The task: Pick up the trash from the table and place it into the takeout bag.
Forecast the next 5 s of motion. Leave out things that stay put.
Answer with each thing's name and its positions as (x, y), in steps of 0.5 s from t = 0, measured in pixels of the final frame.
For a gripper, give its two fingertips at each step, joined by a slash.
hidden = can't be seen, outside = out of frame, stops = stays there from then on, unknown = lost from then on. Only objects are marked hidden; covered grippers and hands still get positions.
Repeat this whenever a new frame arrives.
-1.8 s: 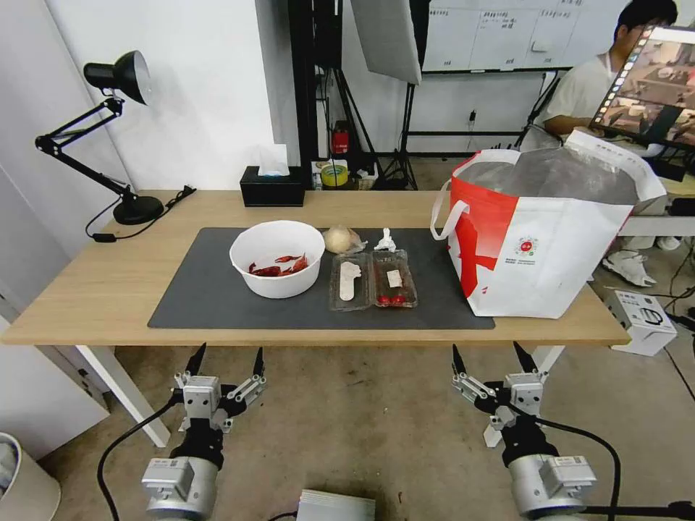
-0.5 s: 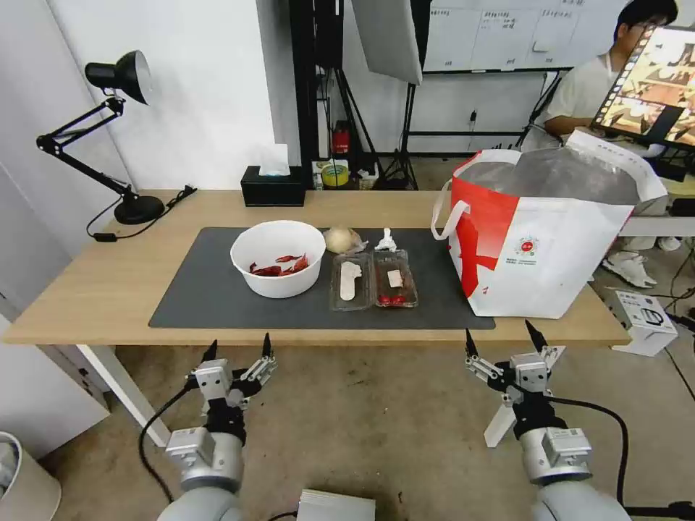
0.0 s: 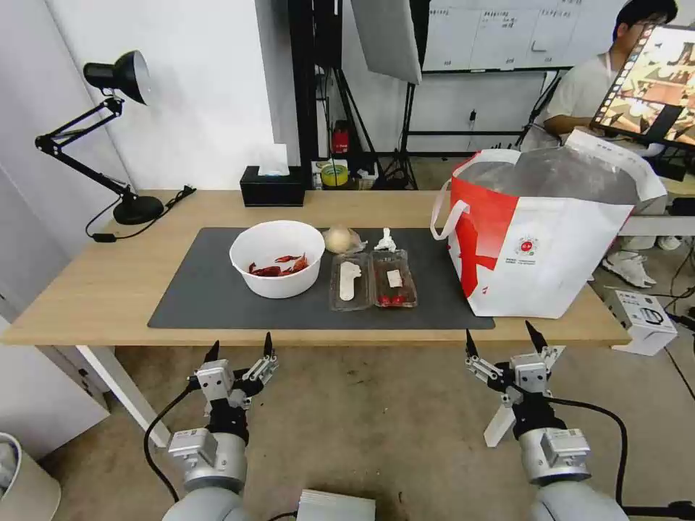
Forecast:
robot's left gripper: (216, 345)/(269, 335) (220, 347)/(272, 336) (242, 346)/(288, 330) (271, 345)/(307, 322) (302, 345)/(328, 313) (317, 334)/(339, 301) (299, 352)/(324, 319) (299, 340)/(321, 305) (339, 329)/(360, 294) (355, 319)/(377, 286) (356, 316)/(379, 283)
robot's right gripper: (528, 325)/(468, 333) (530, 324)/(471, 331) (526, 319)/(466, 328) (524, 320)/(465, 328) (523, 320)/(464, 329) (526, 322)/(467, 331) (528, 322)/(468, 330) (526, 323)/(466, 331) (535, 323)/(474, 331) (541, 326)/(480, 332) (542, 328)/(480, 333)

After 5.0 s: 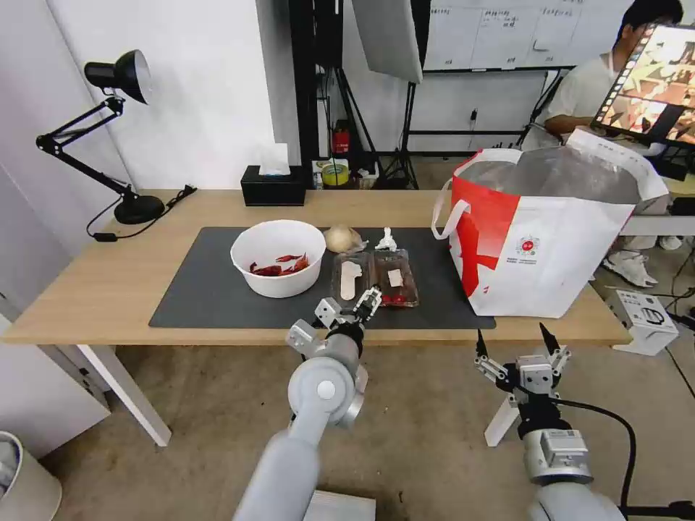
clear plastic clamshell box with red food scraps: (374, 280) (374, 280) (374, 279) (376, 278) (381, 276) (377, 276) (379, 275) (386, 273) (393, 274) stops
robot's left gripper: (356, 316)/(379, 283) (356, 312)/(380, 281) (356, 307)/(379, 274) (363, 305)/(381, 279) (368, 296)/(375, 287) (362, 306)/(382, 279) (361, 302)/(385, 271) (365, 297)/(389, 266) (376, 298)/(403, 268) (384, 296)/(413, 269) (378, 284)/(416, 265)

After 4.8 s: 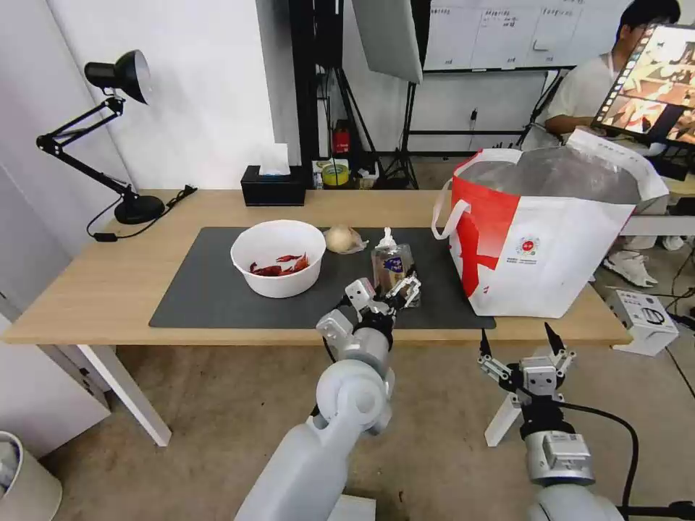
robot's left gripper: (381, 290)/(415, 266) (368, 273)/(414, 269) (379, 247)/(416, 260) (407, 263)/(418, 268) (412, 275)/(412, 275) (408, 277)/(409, 277) (406, 279)/(406, 279) (405, 280)/(405, 280) stops
robot's right gripper: (546, 328)/(484, 333) (547, 325)/(485, 330) (549, 324)/(486, 329) (553, 323)/(490, 328) (552, 321)/(490, 325) (548, 312)/(489, 314) (531, 300)/(481, 294) (507, 289)/(475, 267) (483, 281)/(457, 255) (447, 281)/(421, 257) (435, 280)/(410, 257)

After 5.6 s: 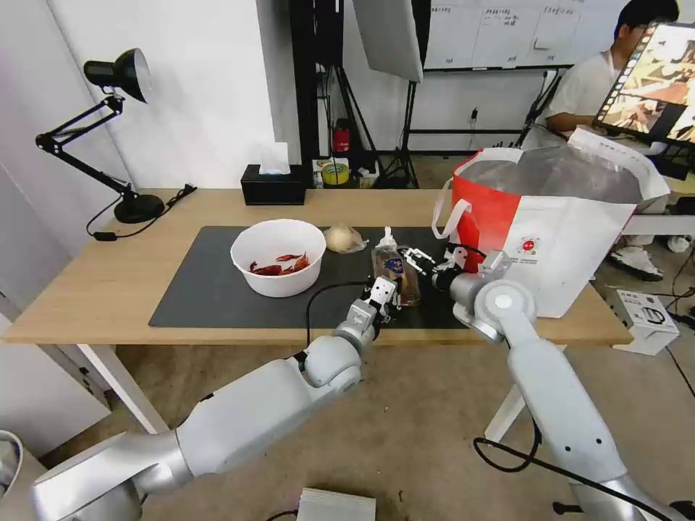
clear plastic clamshell box with red food scraps: (395, 276) (395, 276) (395, 276) (395, 276) (393, 276) (389, 276) (384, 277) (381, 278) (383, 278) (383, 276) (389, 254)
robot's left gripper: (401, 279)/(401, 279) (400, 280)/(401, 280) (401, 278)/(401, 278) (401, 278)/(401, 278) (402, 279)/(403, 279) (404, 278)/(405, 278) (405, 278)/(405, 278) (406, 278)/(406, 278) (395, 279)/(395, 280) (382, 283)/(382, 284) (354, 281)/(355, 281)
robot's right gripper: (424, 274)/(399, 251) (412, 273)/(387, 252) (407, 275)/(382, 254) (404, 277)/(378, 256) (402, 275)/(376, 254) (400, 277)/(375, 257) (395, 277)/(382, 268) (389, 275)/(389, 275) (392, 276)/(392, 276) (392, 271)/(392, 271) (393, 259)/(393, 259)

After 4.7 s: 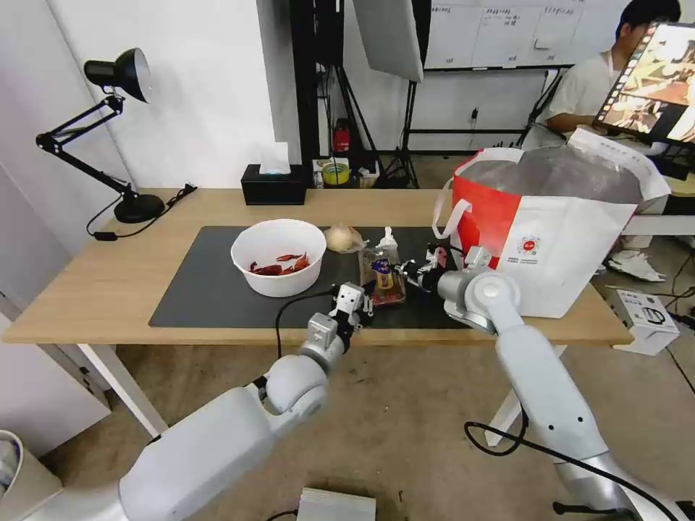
clear plastic clamshell box with red food scraps: (382, 276) (394, 239) (405, 203) (511, 131) (564, 143) (552, 163) hidden hidden hidden hidden hidden
robot's left gripper: (374, 281)/(374, 281) (340, 285)/(340, 286) (278, 296)/(303, 303) (259, 291)/(306, 301) (261, 288)/(308, 299) (265, 288)/(312, 299) (267, 290)/(314, 301) (265, 287)/(311, 298) (257, 281)/(304, 291) (254, 288)/(300, 299) (254, 282)/(300, 294)
robot's right gripper: (392, 267)/(391, 267) (393, 252)/(393, 252) (419, 191)/(419, 191) (533, 121)/(532, 121) (583, 133)/(583, 133) (571, 155)/(570, 154) (583, 159)/(557, 151) (530, 161)/(481, 168) (492, 255)/(445, 272) (491, 288)/(444, 301) (506, 290)/(457, 298)

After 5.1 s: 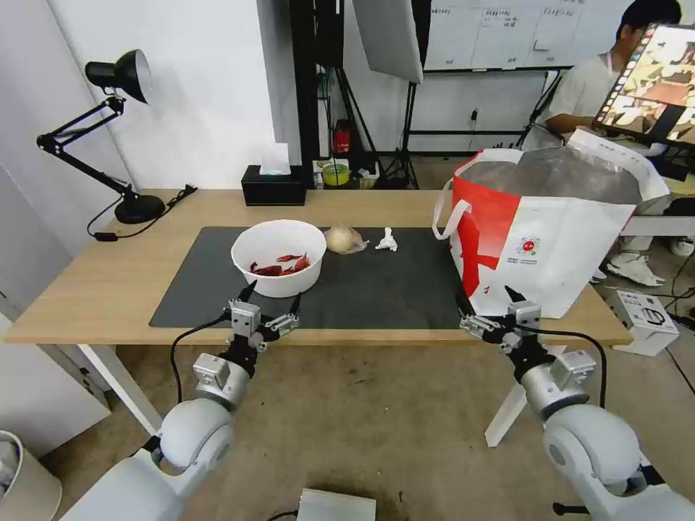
robot's left gripper: (256, 283)/(302, 295) (252, 285)/(299, 296) (247, 283)/(294, 294) (246, 283)/(293, 293) (243, 288)/(290, 297) (242, 290)/(289, 299) (245, 291)/(292, 300) stops
robot's right gripper: (505, 287)/(457, 296) (501, 285)/(452, 295) (498, 286)/(449, 296) (484, 293)/(437, 302) (428, 256)/(386, 266) (423, 230)/(382, 235) (425, 236)/(387, 239) (420, 239)/(383, 240) (411, 234)/(375, 234) (408, 237)/(373, 237) (411, 243)/(375, 243)

